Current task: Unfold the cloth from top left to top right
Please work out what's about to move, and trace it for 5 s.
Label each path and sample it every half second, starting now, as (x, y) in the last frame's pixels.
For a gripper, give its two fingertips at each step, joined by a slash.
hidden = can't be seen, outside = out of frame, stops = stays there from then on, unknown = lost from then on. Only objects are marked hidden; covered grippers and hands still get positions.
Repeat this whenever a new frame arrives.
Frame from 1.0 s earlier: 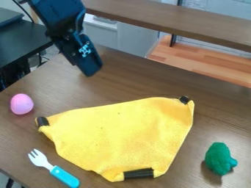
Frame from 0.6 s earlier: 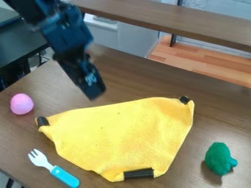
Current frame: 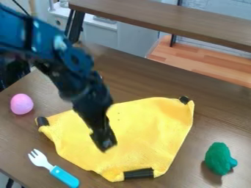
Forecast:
yellow cloth: (120, 135) (120, 135) (120, 135) (121, 134) (120, 133) (118, 132) (117, 128) (117, 120) (116, 114) (115, 107) (114, 101)
black robot gripper: (107, 151)/(108, 141) (117, 175)/(117, 162) (126, 187)/(125, 175) (138, 187)/(134, 176) (144, 184)/(136, 169) (131, 167)/(126, 154) (122, 125)/(121, 120) (112, 89)/(112, 85) (112, 75)/(111, 71) (112, 62)/(111, 58) (111, 48)/(110, 45)

